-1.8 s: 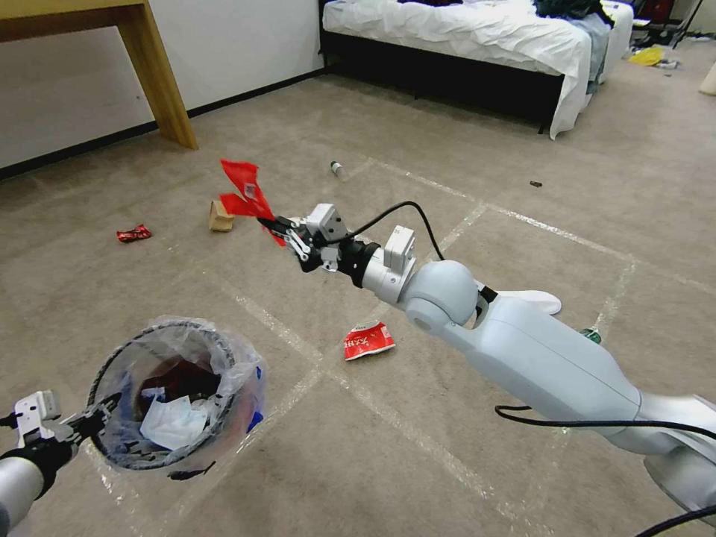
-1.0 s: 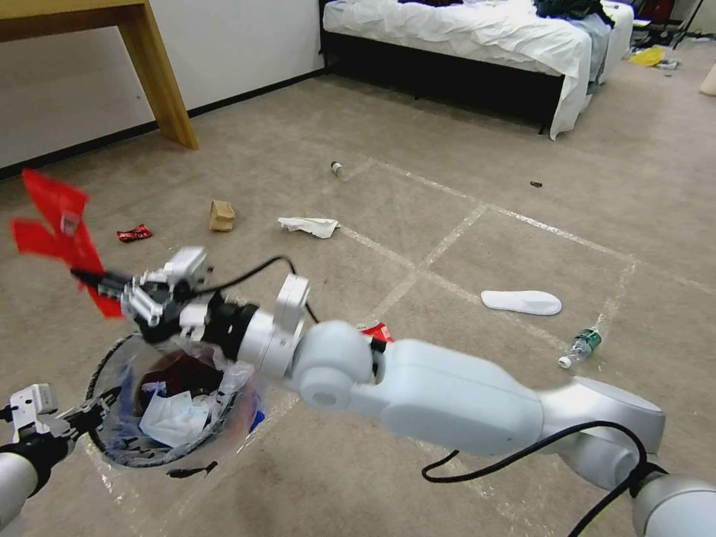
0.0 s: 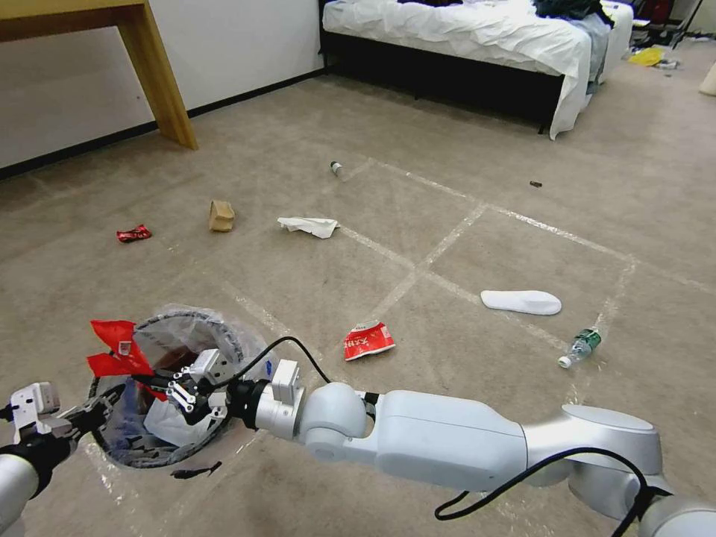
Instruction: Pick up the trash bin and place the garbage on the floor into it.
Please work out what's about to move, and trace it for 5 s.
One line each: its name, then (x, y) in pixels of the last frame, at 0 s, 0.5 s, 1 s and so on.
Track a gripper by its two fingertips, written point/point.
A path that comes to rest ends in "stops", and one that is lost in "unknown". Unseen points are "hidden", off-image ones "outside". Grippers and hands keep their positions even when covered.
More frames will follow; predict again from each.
trash bin with plastic liner: (181, 390) (183, 394) (182, 393) (180, 390) (178, 389) (177, 391) (173, 391) (168, 389) stops
long torn red wrapper: (128, 358) (142, 366) (138, 375) (131, 385) (134, 390) (136, 392) (132, 393) (124, 393) stops
red packet with white lettering: (368, 341) (368, 341) (368, 341) (368, 341) (368, 341) (368, 341) (368, 341) (368, 341) (368, 341) (369, 348) (370, 357)
robot's left gripper: (121, 388)/(122, 388) (123, 387)/(124, 387) (121, 388)/(122, 388) (120, 388)/(120, 387) (118, 387)/(119, 387) (117, 389)/(117, 389) (105, 394)/(106, 393) (101, 392)/(102, 392) (96, 393)/(97, 393) (101, 389)/(103, 389) (101, 390)/(102, 389)
robot's right gripper: (140, 374)/(140, 374) (156, 383)/(155, 383) (160, 375)/(147, 393) (168, 354)/(132, 402) (164, 327)/(117, 386) (136, 278)/(75, 340) (288, 151)/(235, 175) (451, 144)/(399, 163) (522, 196)/(463, 207) (551, 208)/(488, 215) (544, 209)/(482, 216)

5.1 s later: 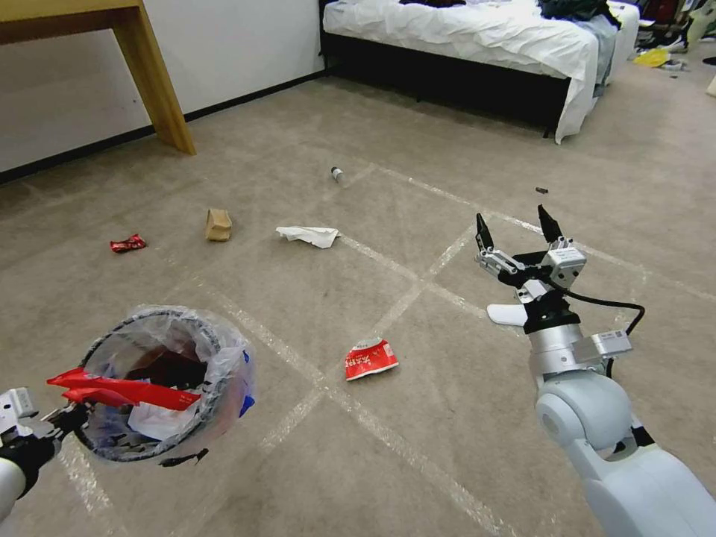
trash bin with plastic liner: (164, 386) (164, 387) (163, 387) (164, 389) (167, 386) (170, 381) (168, 390) (166, 400) (164, 409) stops
long torn red wrapper: (122, 390) (121, 391) (121, 392) (122, 393) (123, 390) (125, 386) (123, 396) (122, 407) (121, 417) stops
red packet with white lettering: (370, 359) (371, 372) (371, 381) stops
robot's left gripper: (101, 390)/(102, 389) (100, 390)/(101, 389) (100, 392)/(101, 392) (100, 394)/(101, 393) (99, 394)/(100, 393) (104, 388)/(105, 387) (103, 397)/(104, 396) (102, 409)/(103, 409) (100, 419)/(101, 418) stops
robot's right gripper: (543, 209)/(482, 216) (541, 207)/(480, 215) (538, 205)/(478, 213) (536, 195)/(475, 204) (528, 193)/(469, 203) (454, 251)/(412, 272) (391, 305)/(388, 346) (388, 343)/(397, 381) (366, 350)/(373, 386) (358, 347)/(366, 383) (361, 349)/(368, 382)

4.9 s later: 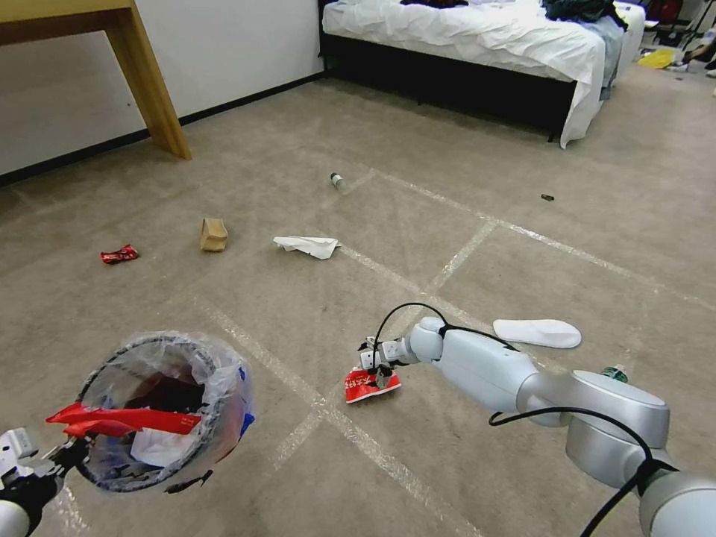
trash bin with plastic liner: (164, 412) (166, 413) (168, 413) (171, 414) (181, 402) (192, 390) (190, 388) (188, 379) stops
long torn red wrapper: (122, 421) (124, 421) (126, 421) (130, 421) (141, 407) (151, 395) (149, 392) (144, 393) (151, 396) stops
red packet with white lettering: (371, 381) (369, 379) (364, 373) (358, 364) (320, 254) (217, 206) (128, 304) (152, 373) (152, 383) (155, 383) (165, 381)
robot's left gripper: (101, 422)/(101, 422) (102, 423)/(103, 422) (104, 424)/(105, 423) (108, 421)/(109, 421) (121, 407)/(122, 406) (130, 393)/(131, 393) (129, 389)/(130, 389) stops
robot's right gripper: (361, 348)/(369, 383) (361, 352)/(366, 379) (364, 363)/(365, 369) (359, 354)/(359, 354) (329, 238)/(329, 238) (240, 201)/(240, 201) (157, 301)/(157, 301) (173, 362)/(172, 362) (169, 373)/(169, 373) (171, 366)/(169, 369) (179, 340)/(155, 381)

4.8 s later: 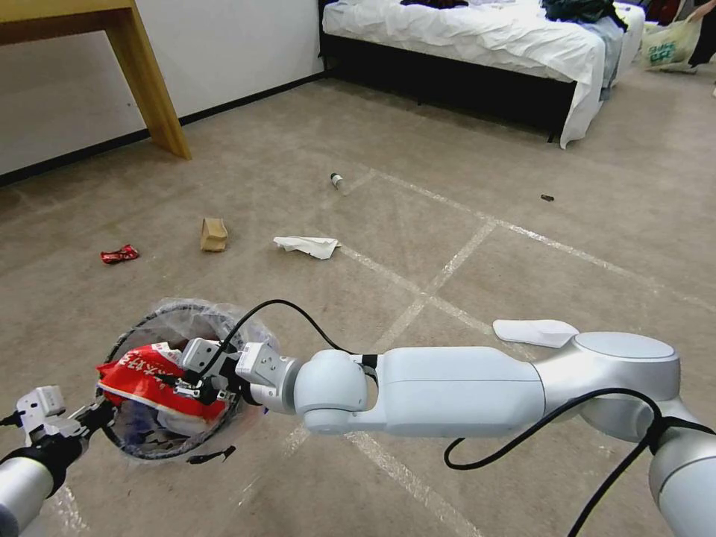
trash bin with plastic liner: (188, 380) (187, 380) (185, 380) (184, 381) (183, 381) (182, 381) (176, 385) (173, 384) (171, 383) (167, 384) (164, 386)
long torn red wrapper: (154, 394) (154, 393) (154, 392) (154, 392) (154, 394) (154, 395) (147, 396) (144, 396) (142, 396) (138, 398) (133, 401)
red packet with white lettering: (160, 383) (172, 378) (183, 374) (192, 374) (198, 376) (205, 378) (202, 379) (200, 378) (198, 378) (195, 379) (191, 383)
robot's left gripper: (128, 385)/(129, 385) (127, 386)/(128, 386) (126, 387)/(127, 386) (127, 384)/(128, 383) (125, 385)/(126, 385) (124, 386)/(125, 385) (113, 391)/(114, 391) (110, 391)/(111, 390) (106, 388)/(107, 387) (105, 391)/(106, 390) (98, 398)/(99, 397)
robot's right gripper: (174, 351)/(161, 374) (187, 328)/(152, 387) (189, 332)/(155, 393) (194, 349)/(164, 412) (172, 334)/(134, 403) (133, 280)/(72, 354) (265, 130)/(203, 159) (466, 62)/(413, 64) (612, 109)/(551, 110) (597, 189)/(534, 194) (571, 209)/(512, 215)

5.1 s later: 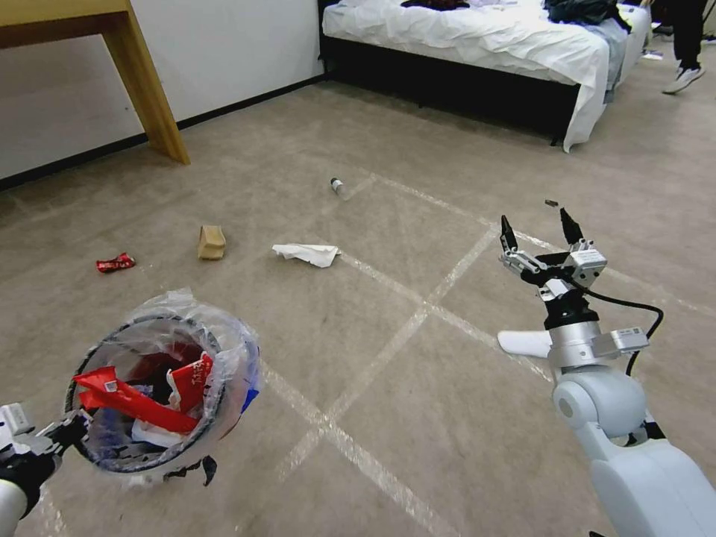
trash bin with plastic liner: (163, 386) (162, 387) (158, 391) (154, 395) (150, 396) (148, 397) stops
long torn red wrapper: (132, 402) (131, 404) (128, 406) (126, 407) (122, 408) (119, 409) stops
red packet with white lettering: (190, 384) (189, 386) (186, 389) (183, 392) (179, 393) (176, 394) stops
crumpled white paper: (308, 254) (305, 283) (302, 317) (298, 343) (299, 341) (319, 338) (352, 336) (374, 336) (383, 337) (385, 361) (388, 386)
robot's left gripper: (98, 398)/(99, 397) (98, 402)/(99, 401) (97, 403)/(98, 402) (88, 408)/(89, 407) (84, 409)/(85, 408) (83, 410)/(84, 409) stops
robot's right gripper: (567, 211)/(508, 217) (559, 215)/(500, 223) (550, 217)/(492, 225) (546, 221)/(489, 229) (543, 225)/(486, 234) (543, 227)/(487, 235) (540, 227)/(485, 235) (540, 229)/(484, 237) (537, 233)/(482, 242) stops

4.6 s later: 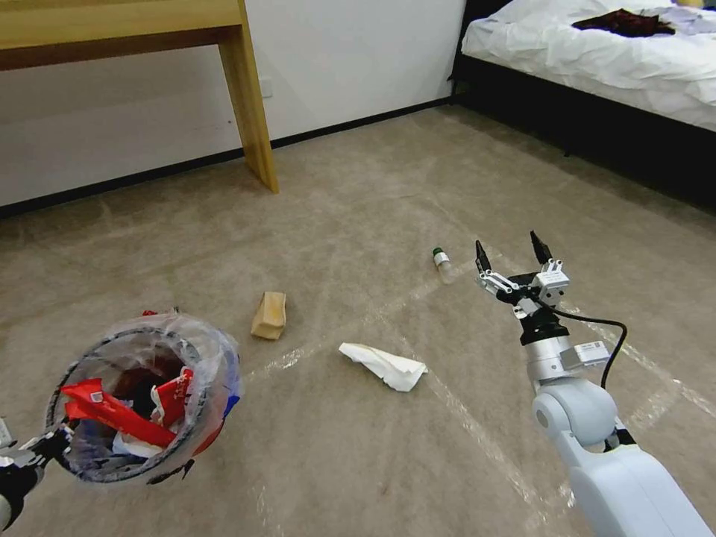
trash bin with plastic liner: (144, 399) (145, 399) (145, 399) (146, 400) (147, 402) (151, 403) (149, 406) (145, 412) (142, 418) (145, 416) (148, 414)
long torn red wrapper: (116, 413) (116, 413) (116, 413) (117, 413) (117, 414) (121, 416) (119, 421) (116, 427) (113, 434) (116, 431) (119, 429)
red packet with white lettering: (172, 397) (172, 397) (173, 398) (174, 399) (174, 399) (178, 402) (174, 405) (172, 410) (170, 415) (173, 413) (176, 411)
crumpled white paper: (386, 366) (388, 387) (388, 392) (389, 402) (392, 409) (392, 409) (392, 409) (392, 409) (392, 409) (380, 378) (368, 347)
robot's left gripper: (79, 414)/(80, 413) (80, 414)/(81, 414) (80, 415)/(81, 414) (80, 414)/(81, 413) (82, 416)/(83, 416) (86, 418)/(87, 417) (83, 424)/(84, 424) (80, 433)/(81, 432) stops
robot's right gripper: (535, 235)/(480, 243) (535, 235)/(480, 244) (535, 235)/(480, 244) (534, 236)/(480, 245) (498, 251)/(449, 262) (425, 328)/(395, 356) (399, 360)/(385, 399) (409, 388)/(398, 427) (397, 387)/(385, 423) (391, 388)/(384, 407) (390, 396)/(390, 397)

